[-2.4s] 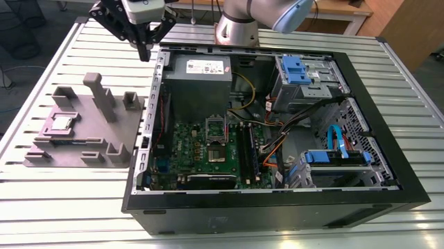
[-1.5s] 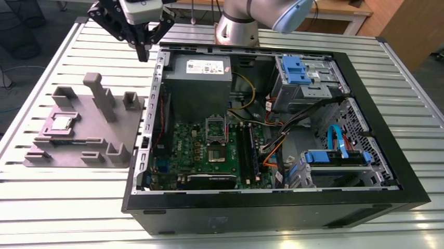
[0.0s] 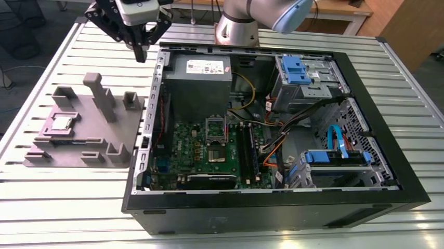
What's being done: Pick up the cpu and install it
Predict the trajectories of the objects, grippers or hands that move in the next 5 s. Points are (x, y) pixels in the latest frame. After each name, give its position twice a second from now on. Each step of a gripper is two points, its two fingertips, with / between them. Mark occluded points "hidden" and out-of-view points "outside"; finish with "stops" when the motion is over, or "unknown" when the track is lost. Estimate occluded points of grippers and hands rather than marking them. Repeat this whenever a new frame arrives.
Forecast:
gripper: (144, 64)/(144, 64) (143, 65)/(143, 65) (143, 65)/(142, 65) (141, 65)/(141, 65) (138, 65)/(138, 65) (138, 65)/(138, 65) (138, 65)/(137, 65) (137, 65)/(137, 65) (136, 65)/(135, 65) (133, 65)/(133, 65) (131, 65)/(131, 65)

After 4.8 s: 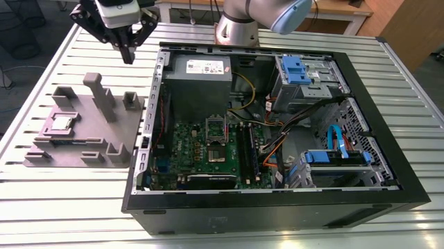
gripper: (132, 65)/(132, 65) (130, 65)/(129, 65) (127, 65)/(127, 65) (125, 65)/(125, 65) (124, 65)/(124, 65) (123, 65)/(123, 65) (123, 65)/(123, 65) (121, 66)/(121, 66) (118, 66)/(118, 66) (115, 67)/(115, 67) (115, 67)/(115, 67)

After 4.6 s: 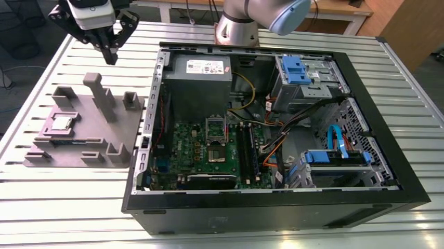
gripper: (115, 67)/(115, 67) (115, 67)/(115, 67) (114, 67)/(114, 66) (112, 67)/(112, 66) (110, 66)/(110, 66) (108, 67)/(108, 66) (107, 67)/(107, 66) (106, 67)/(105, 67) stops

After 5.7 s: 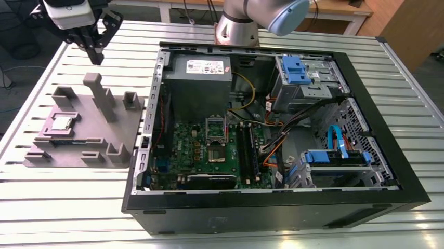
gripper: (101, 67)/(101, 67) (101, 67)/(100, 67) (100, 67)/(99, 67) (97, 67)/(97, 67) (95, 67)/(95, 67) (95, 67)/(94, 67) (95, 67)/(94, 67) (93, 67)/(93, 67) (90, 67)/(89, 67) (86, 67)/(85, 67) (81, 67)/(81, 67)

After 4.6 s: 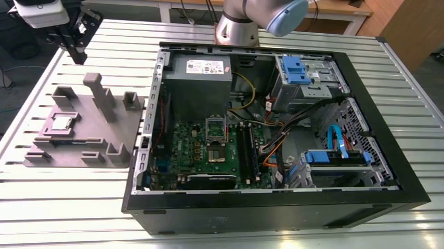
gripper: (85, 67)/(85, 67) (80, 67)/(80, 67) (78, 67)/(77, 67) (77, 67)/(77, 67) (76, 67)/(75, 67) (73, 67)/(73, 67) (71, 67)/(71, 67) (70, 67)/(70, 67) (70, 67)/(70, 67) stops

